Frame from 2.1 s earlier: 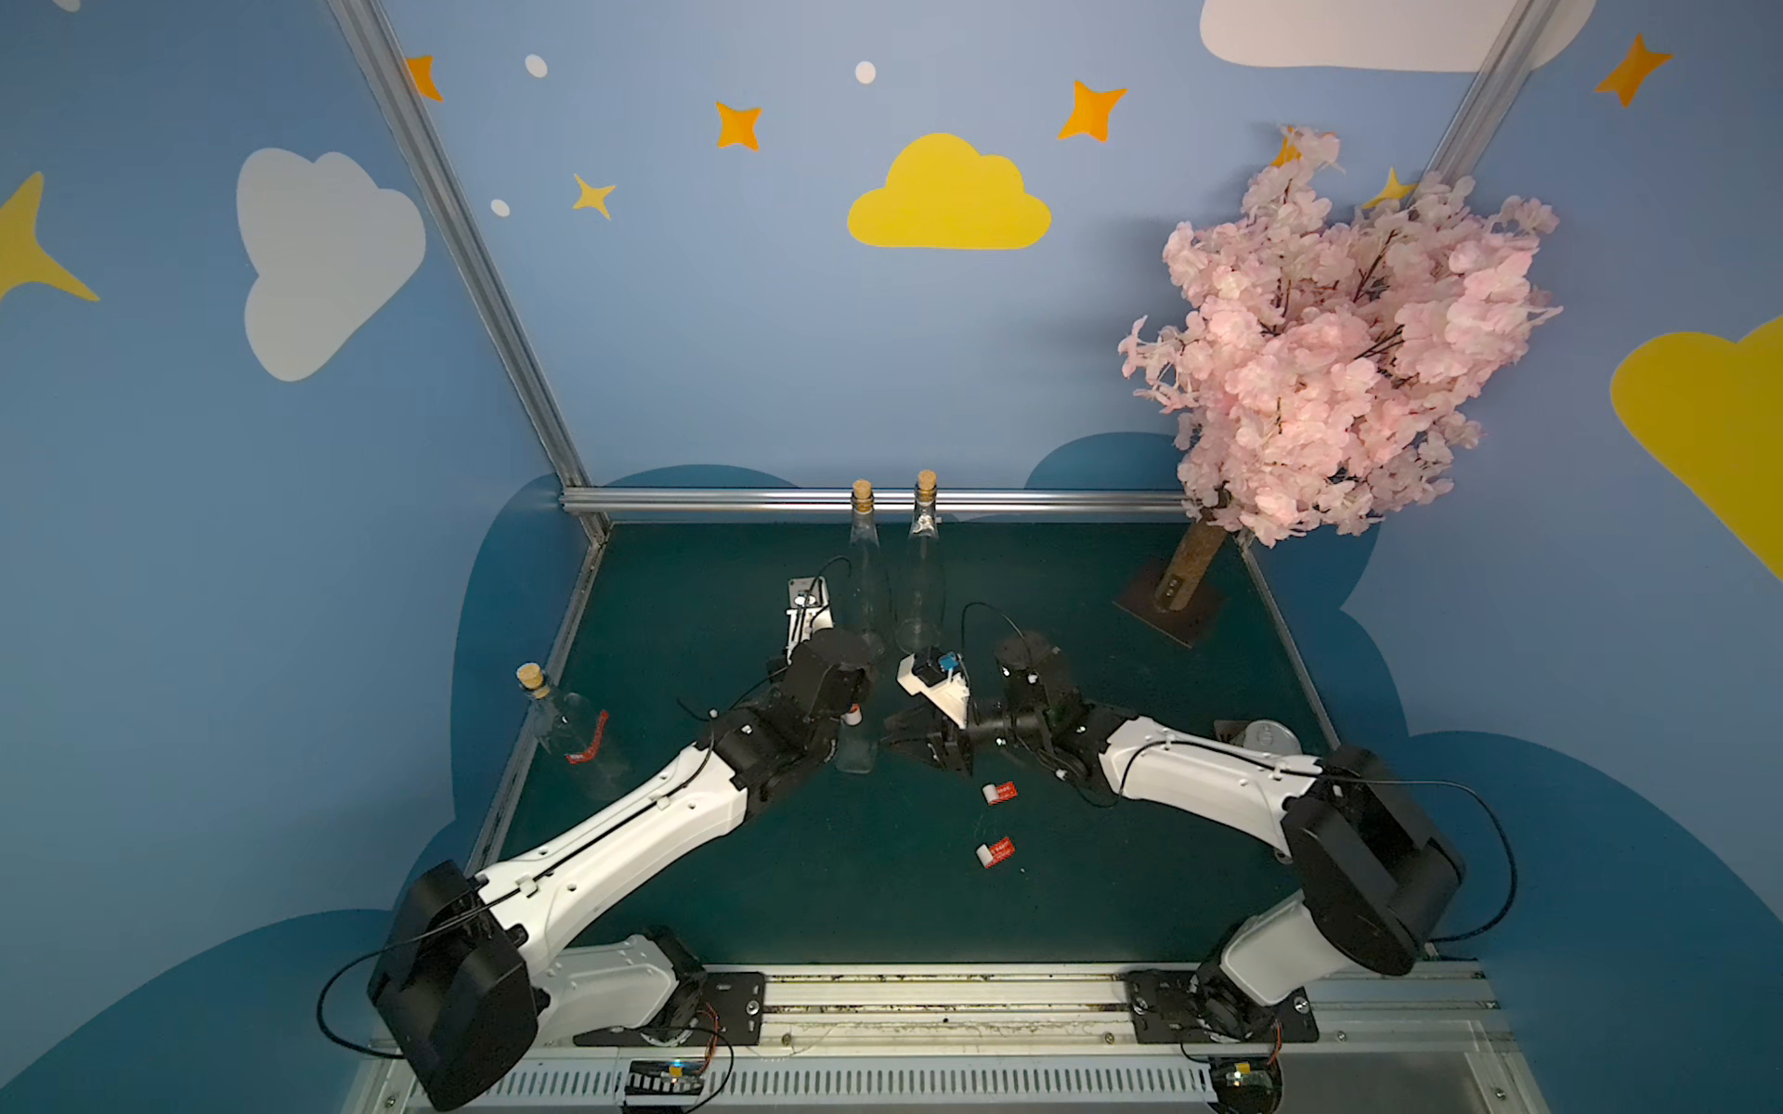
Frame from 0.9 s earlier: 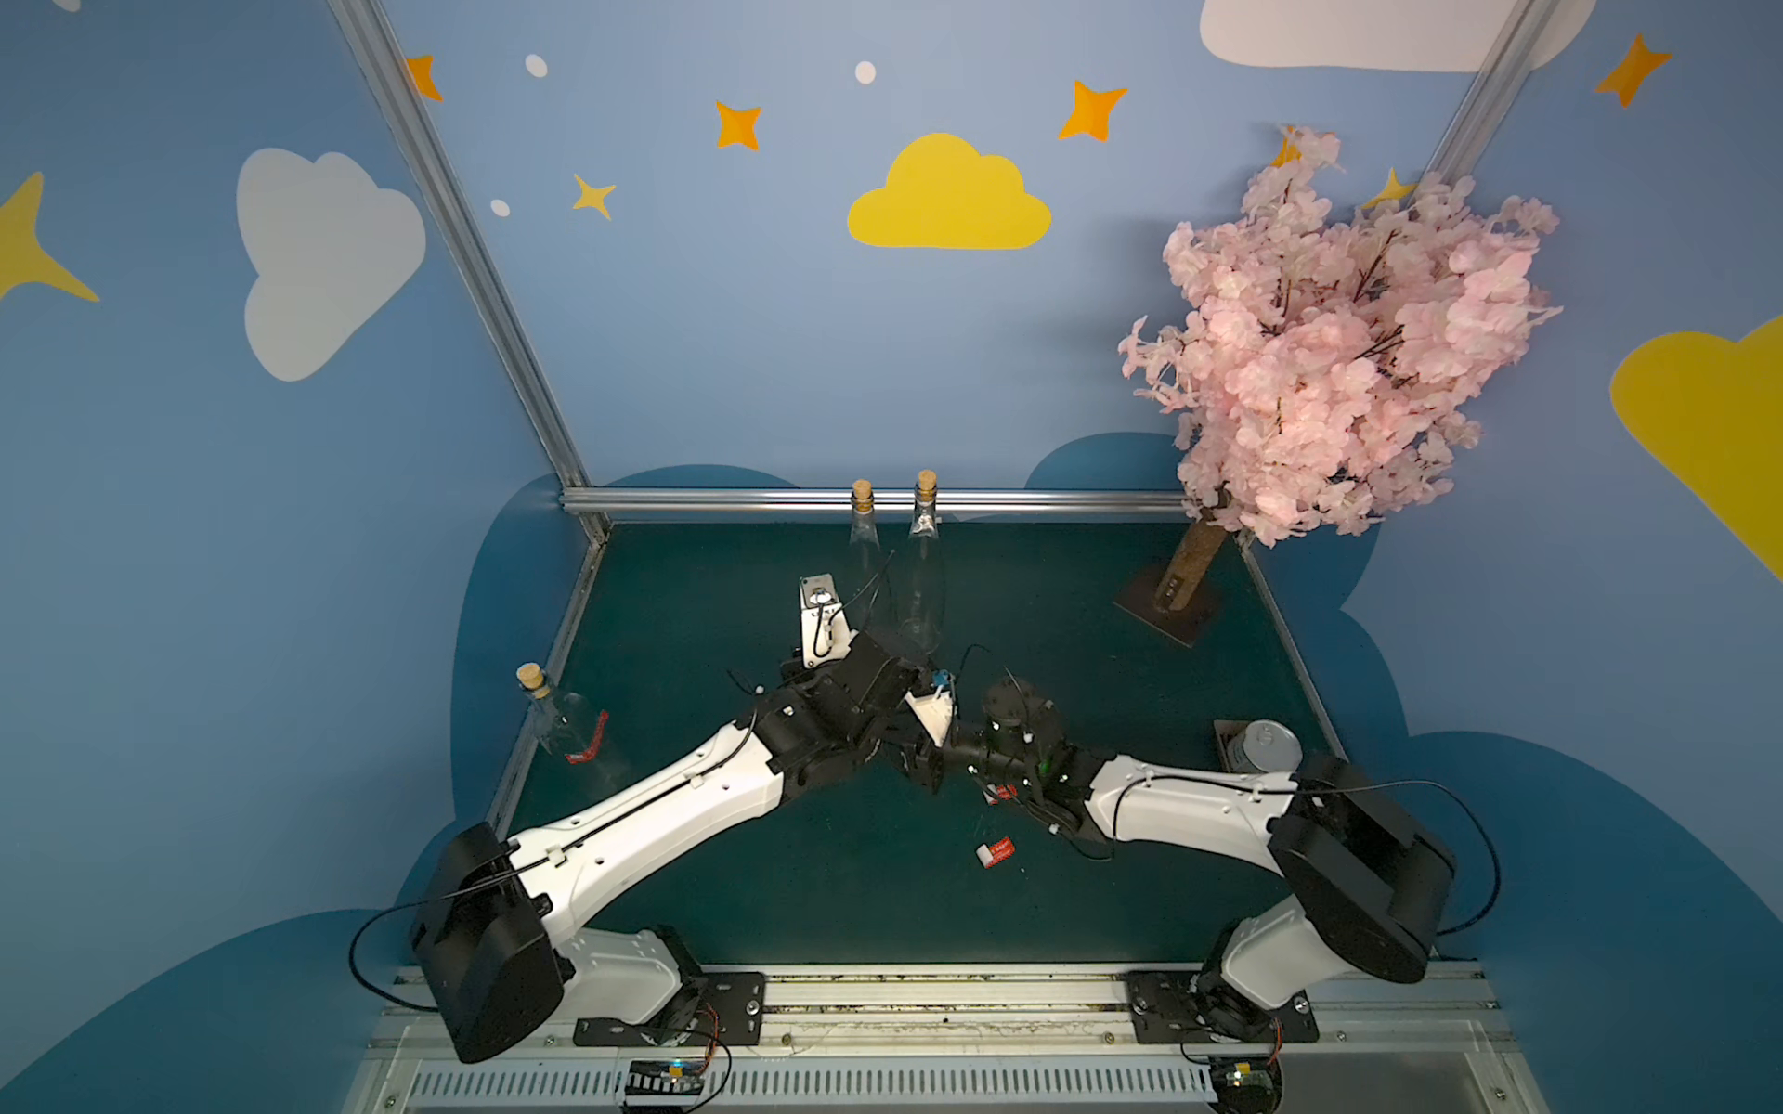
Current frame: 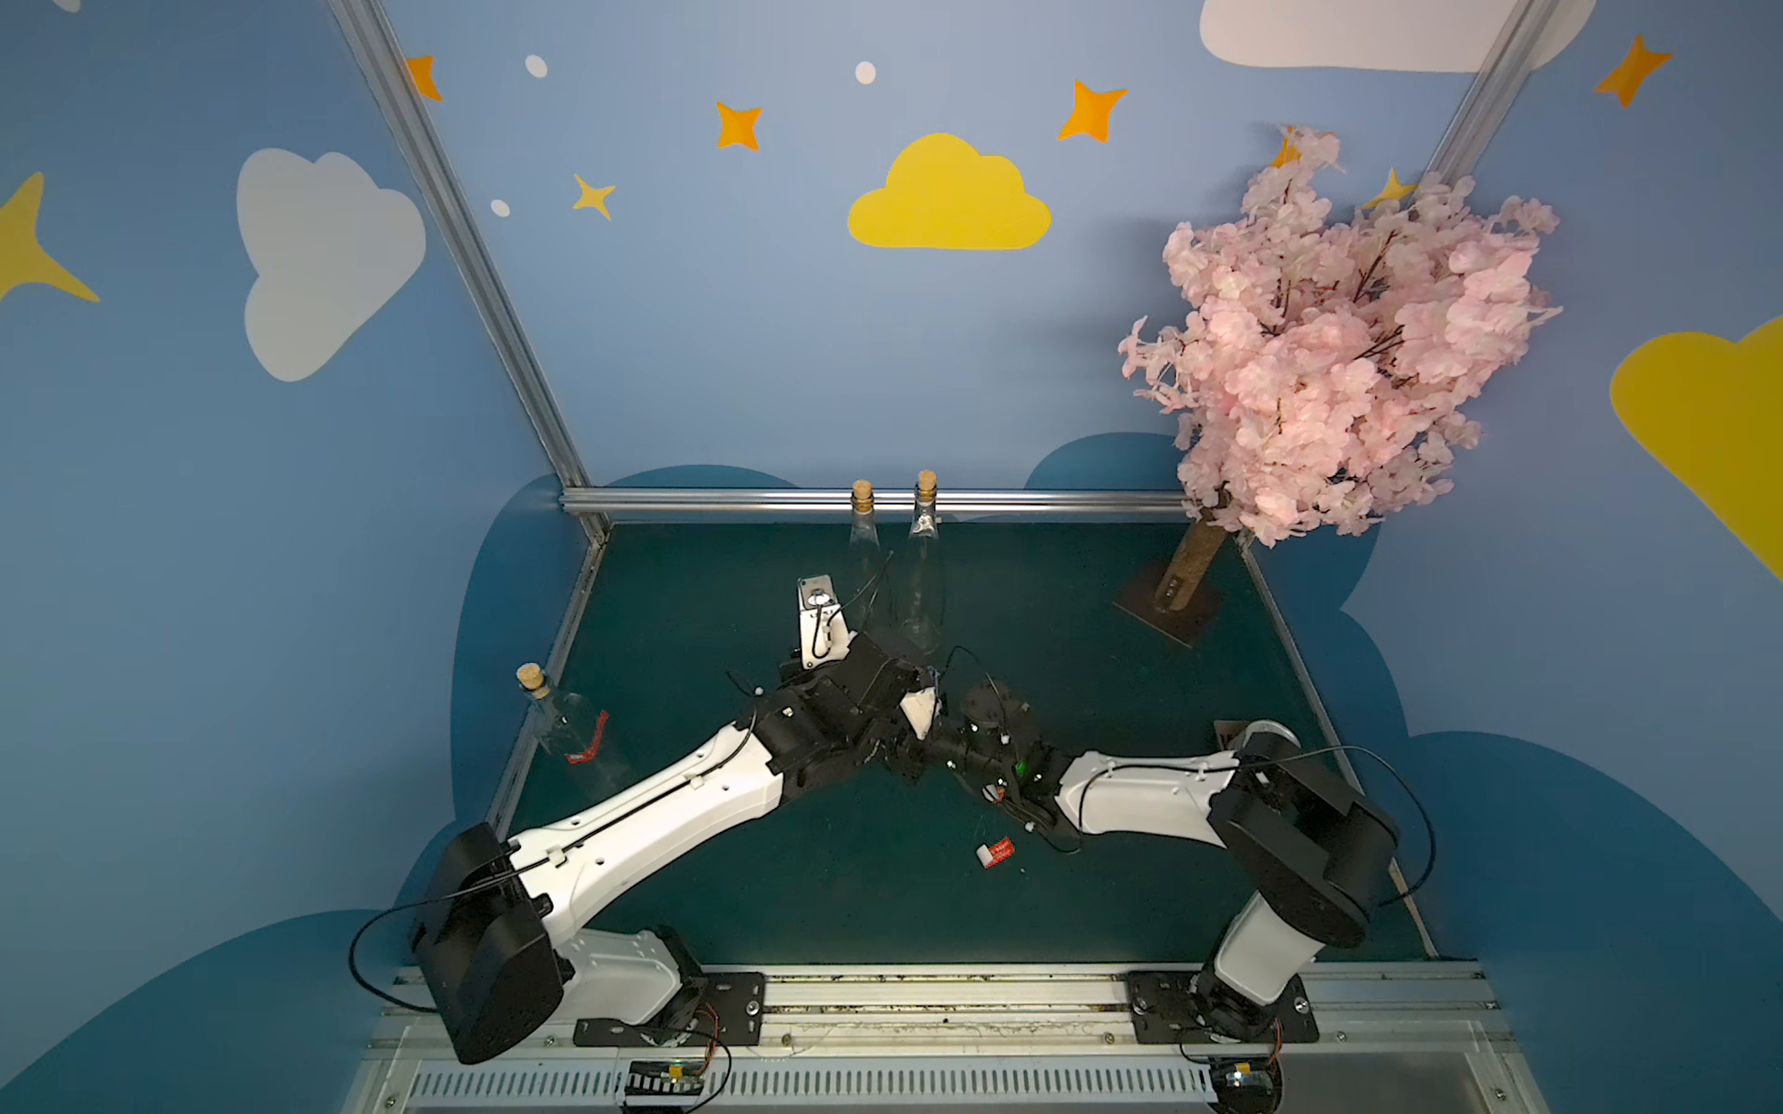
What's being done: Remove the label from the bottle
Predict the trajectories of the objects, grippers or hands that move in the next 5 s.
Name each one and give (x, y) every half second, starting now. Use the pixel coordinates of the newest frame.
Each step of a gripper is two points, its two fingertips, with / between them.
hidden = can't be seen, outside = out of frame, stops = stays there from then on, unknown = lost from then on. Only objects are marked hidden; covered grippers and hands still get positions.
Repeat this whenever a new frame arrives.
left gripper: (847, 657)/(869, 668) (847, 660)/(869, 671) (847, 663)/(869, 674) (847, 663)/(869, 674) (847, 663)/(869, 674) (850, 664)/(872, 675) (854, 666)/(876, 677) (858, 668)/(880, 680) (847, 668)/(872, 680) (827, 662)/(853, 672) (789, 620)/(817, 624)
right gripper: (869, 719)/(869, 724) (872, 716)/(872, 721) (872, 716)/(872, 721) (871, 717)/(871, 722) (870, 718)/(870, 724) (872, 721)/(872, 727) (875, 725)/(875, 731) (878, 730)/(878, 735) (862, 752)/(862, 757) (870, 766)/(870, 772) (895, 758)/(895, 766)

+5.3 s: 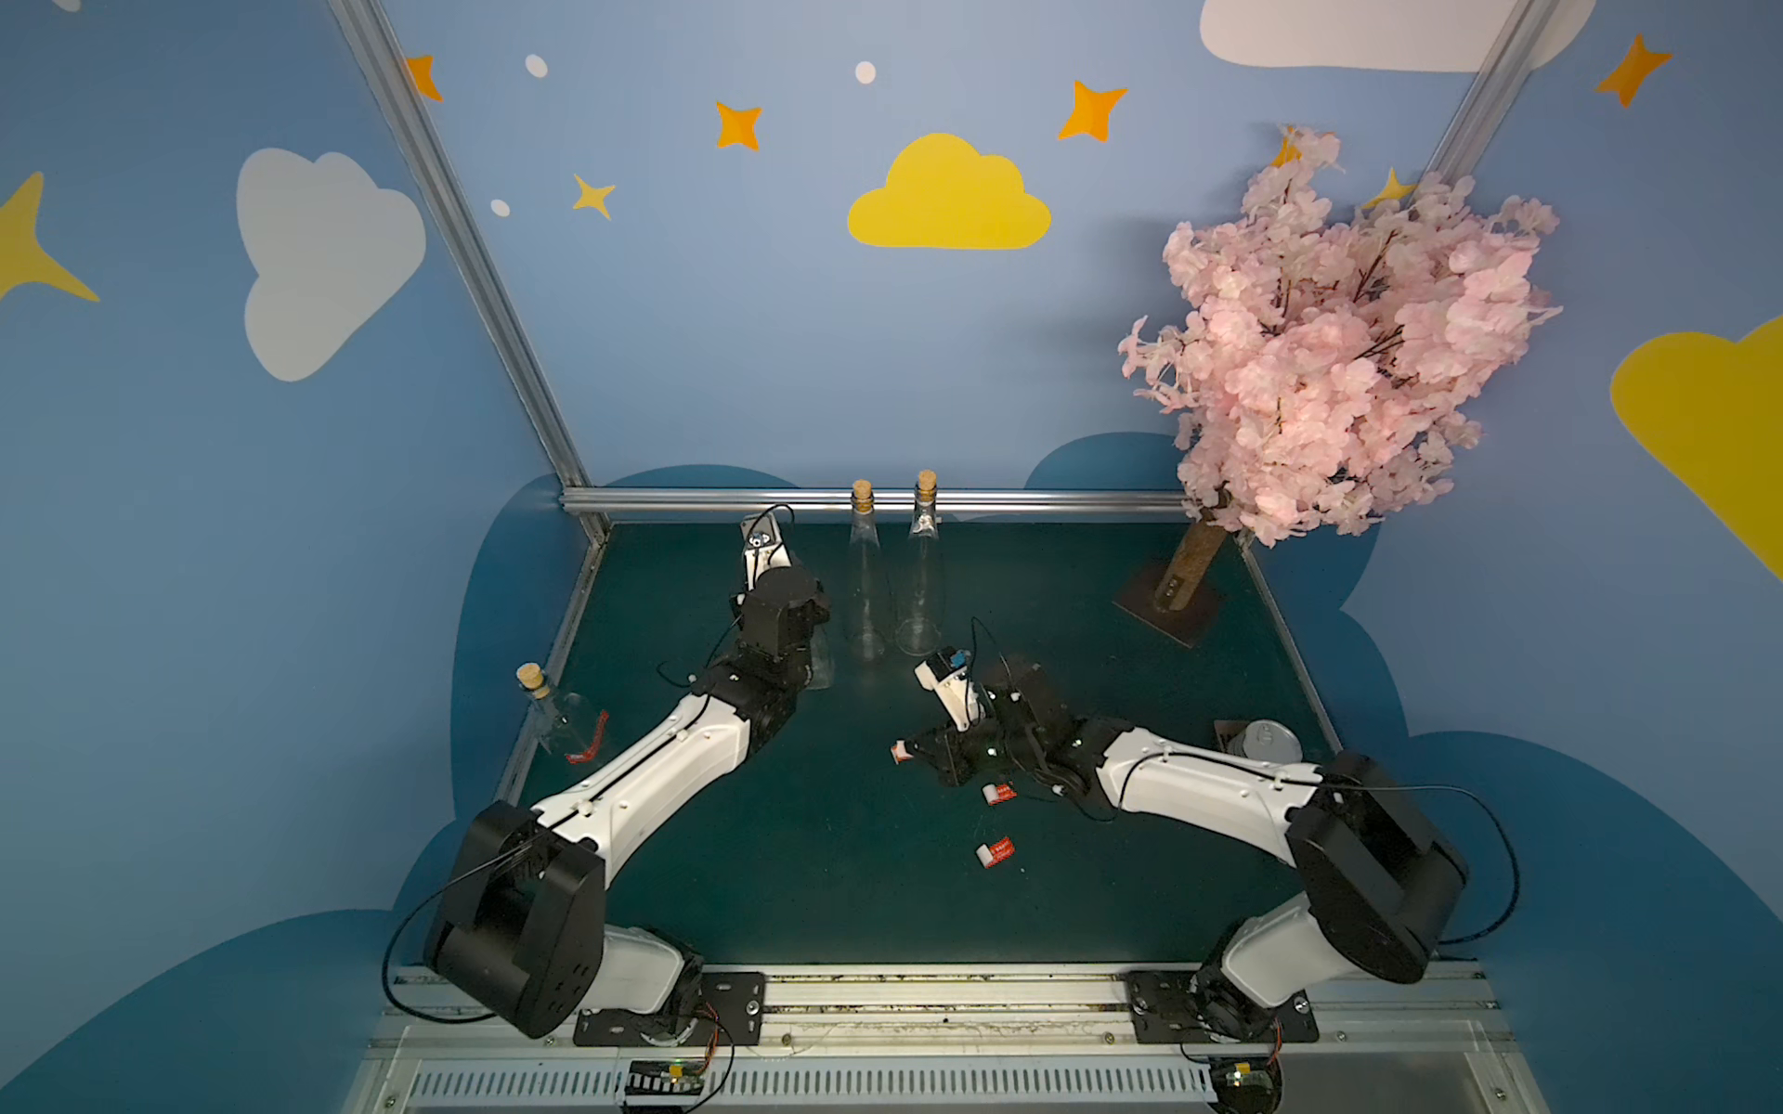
left gripper: (786, 585)/(813, 588) (797, 565)/(825, 568) (801, 565)/(829, 568) (801, 565)/(829, 568) (796, 565)/(824, 568) (787, 565)/(820, 568) (773, 565)/(819, 569) (765, 568)/(817, 574) (762, 584)/(818, 592) (680, 619)/(744, 629) (575, 665)/(646, 676)
right gripper: (905, 746)/(905, 755) (911, 760)/(914, 769) (913, 766)/(916, 773) (917, 771)/(919, 777) (917, 771)/(919, 777) (915, 771)/(918, 778) (908, 765)/(923, 784) (905, 761)/(927, 787) (905, 748)/(926, 784) (857, 774)/(881, 801) (810, 806)/(836, 822)

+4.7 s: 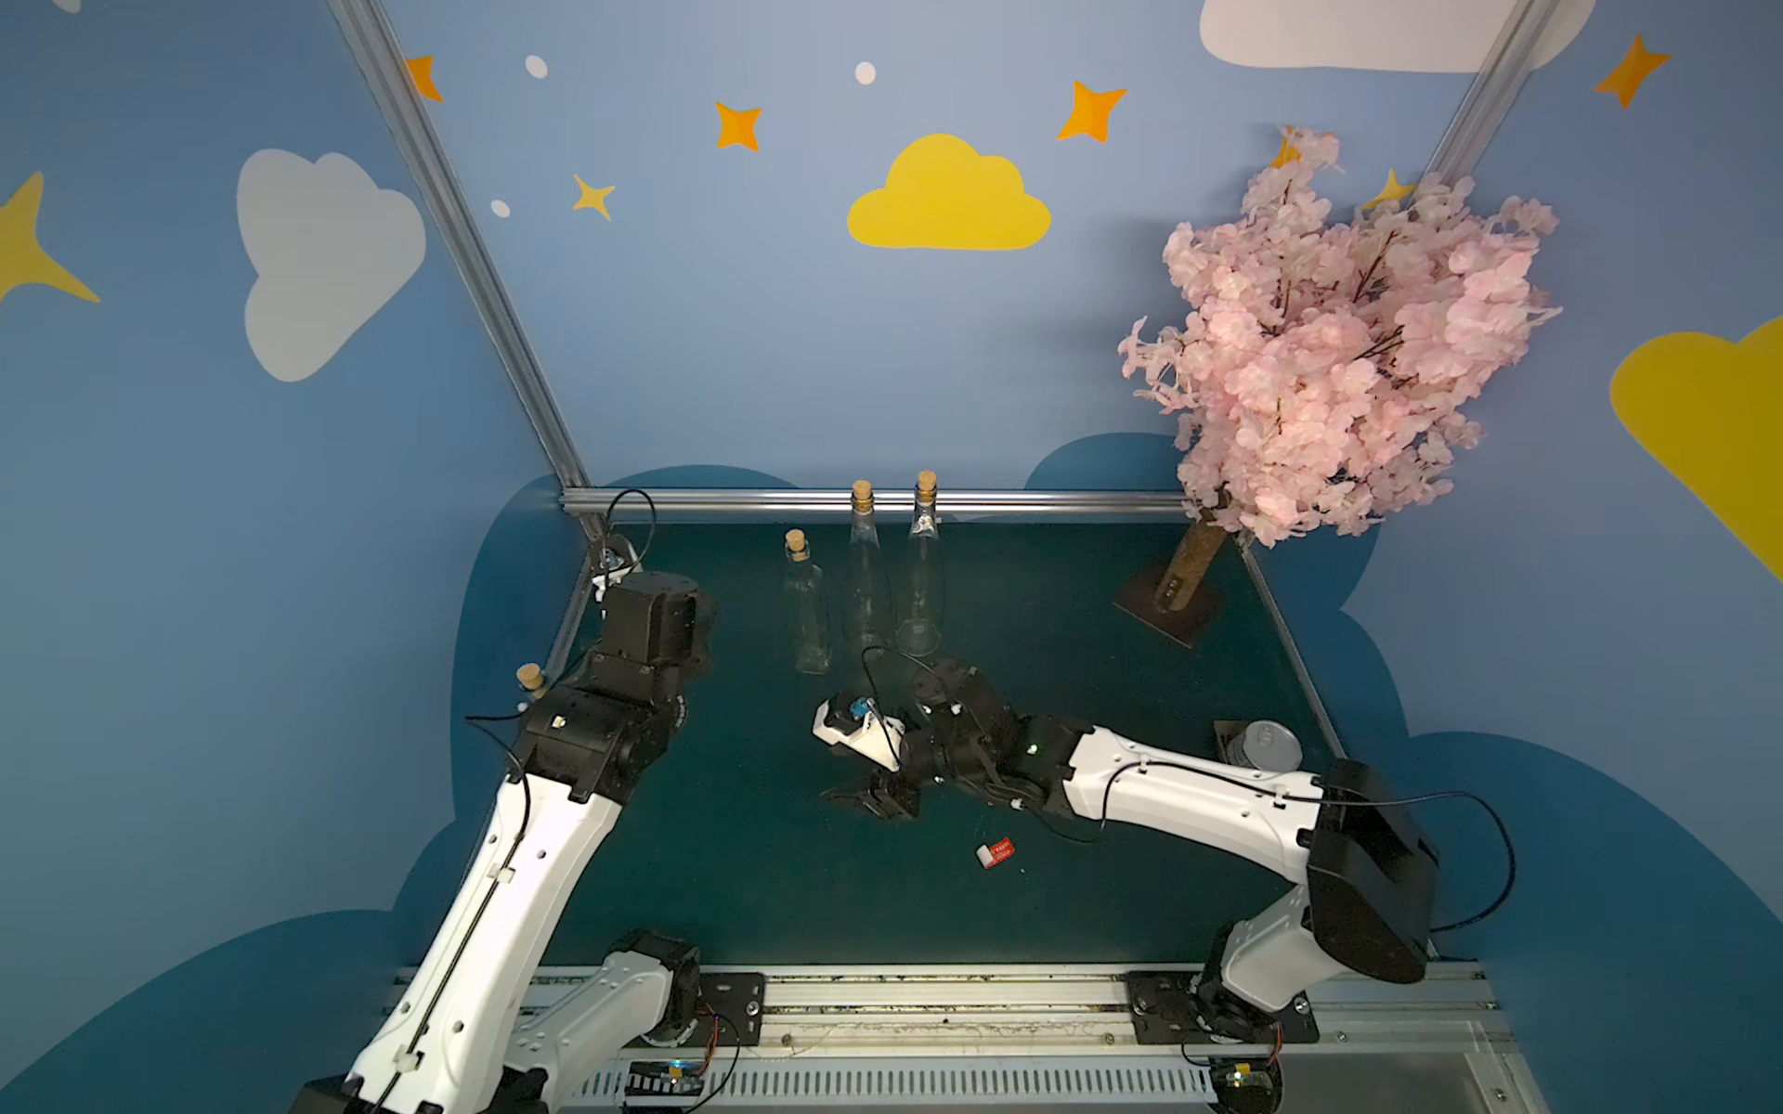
corked glass bottle with red strip: (577, 741) (577, 741) (577, 741) (577, 741) (577, 741) (577, 741) (583, 741) (599, 741) (705, 734) (802, 741) (835, 732)
left gripper: (627, 638)/(694, 649) (548, 678)/(621, 687) (516, 696)/(591, 692) (529, 693)/(602, 688) (533, 696)/(583, 691) (538, 700)/(567, 697) (544, 701)/(572, 698) (560, 699)/(588, 696) (671, 687)/(698, 691) (777, 685)/(805, 693) (812, 678)/(840, 687)
right gripper: (825, 794)/(852, 813) (804, 813)/(829, 826) (800, 814)/(821, 833) (802, 783)/(807, 837) (805, 785)/(810, 843) (808, 788)/(816, 846) (809, 788)/(816, 843) (811, 788)/(816, 841) (833, 770)/(832, 819) (861, 732)/(855, 777) (870, 728)/(865, 775)

